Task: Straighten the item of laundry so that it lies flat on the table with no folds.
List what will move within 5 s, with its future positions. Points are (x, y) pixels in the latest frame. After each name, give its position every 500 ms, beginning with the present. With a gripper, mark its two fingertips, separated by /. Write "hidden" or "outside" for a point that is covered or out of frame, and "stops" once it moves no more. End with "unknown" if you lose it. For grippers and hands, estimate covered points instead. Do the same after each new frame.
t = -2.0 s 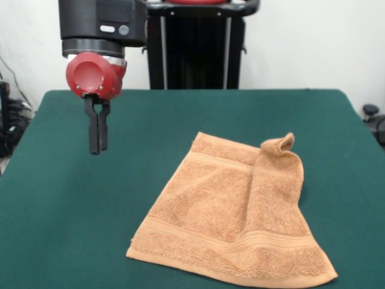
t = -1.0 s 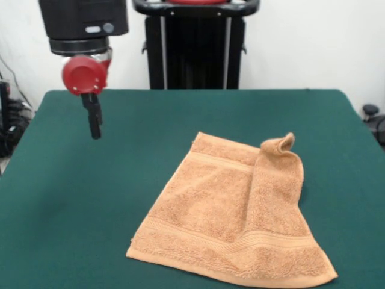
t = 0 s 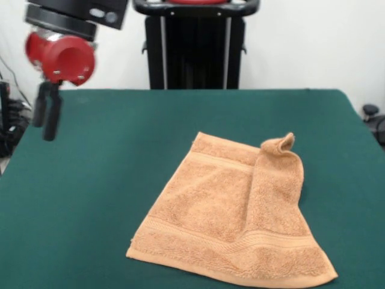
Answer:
gripper: (48, 136)/(40, 125) outside (5, 187)/(1, 175) (63, 202)/(60, 190) (75, 208)/(72, 195) (103, 232)/(98, 218) (179, 244)/(166, 231) (224, 246)/(206, 233) (227, 236)/(210, 222) (228, 232)/(210, 217) (226, 227)/(208, 212)

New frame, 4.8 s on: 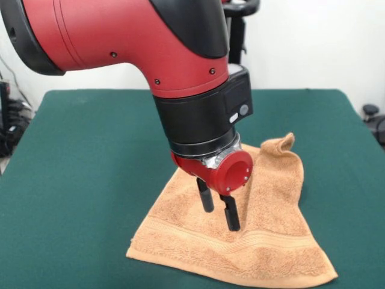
gripper: (231, 228)/(213, 213) (208, 225)/(190, 210) (183, 223)/(167, 207) (179, 225)/(164, 209) (180, 225)/(164, 209) (174, 230)/(160, 213) (171, 232)/(158, 215) (171, 233)/(157, 216) stops

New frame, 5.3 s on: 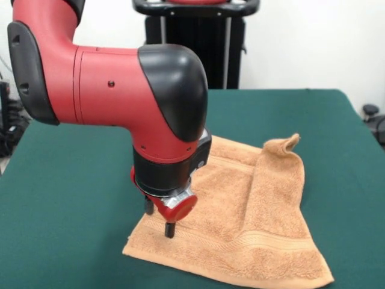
gripper: (166, 233)/(152, 215) (155, 230)/(142, 212) (131, 217)/(118, 199) (100, 202)/(88, 185) (97, 205)/(85, 188) (102, 210)/(92, 194) (114, 208)/(103, 192) (123, 208)/(112, 192) (142, 211)/(129, 195) (154, 212)/(140, 197) (155, 212)/(141, 197)

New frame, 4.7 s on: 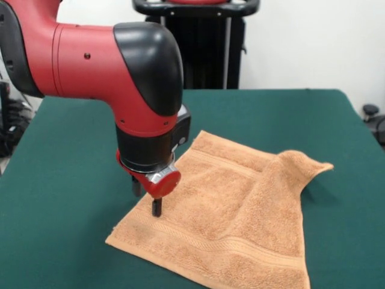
gripper: (154, 212)/(140, 197) (155, 212)/(141, 197) (166, 214)/(152, 199) (183, 213)/(167, 198) (190, 202)/(175, 187) (196, 189)/(180, 175) (205, 176)/(190, 164) (212, 157)/(196, 145) (215, 146)/(200, 135) stops

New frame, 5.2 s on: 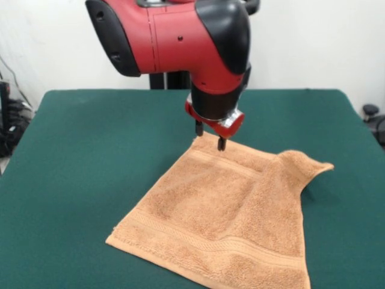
orange towel: (227, 216) (227, 216) (227, 216) (227, 216) (227, 216) (227, 216) (225, 216) (220, 215) (215, 214) stops
gripper: (219, 147)/(204, 136) (223, 147)/(207, 137) (227, 148)/(212, 137) (227, 148)/(212, 138) (227, 149)/(212, 139) (227, 149)/(212, 138) (223, 149)/(208, 138) (201, 147)/(187, 136) (187, 146)/(175, 134) (177, 143)/(165, 131) (163, 134)/(151, 122)

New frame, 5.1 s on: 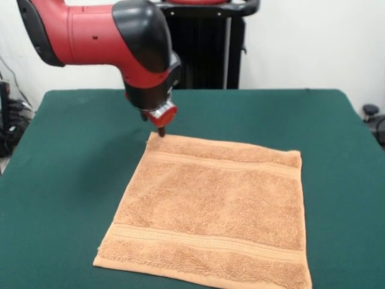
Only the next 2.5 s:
gripper: (159, 132)/(147, 120) (141, 124)/(130, 112) (135, 118)/(124, 106) (135, 115)/(124, 103) (129, 109)/(117, 97) (123, 106)/(112, 93)

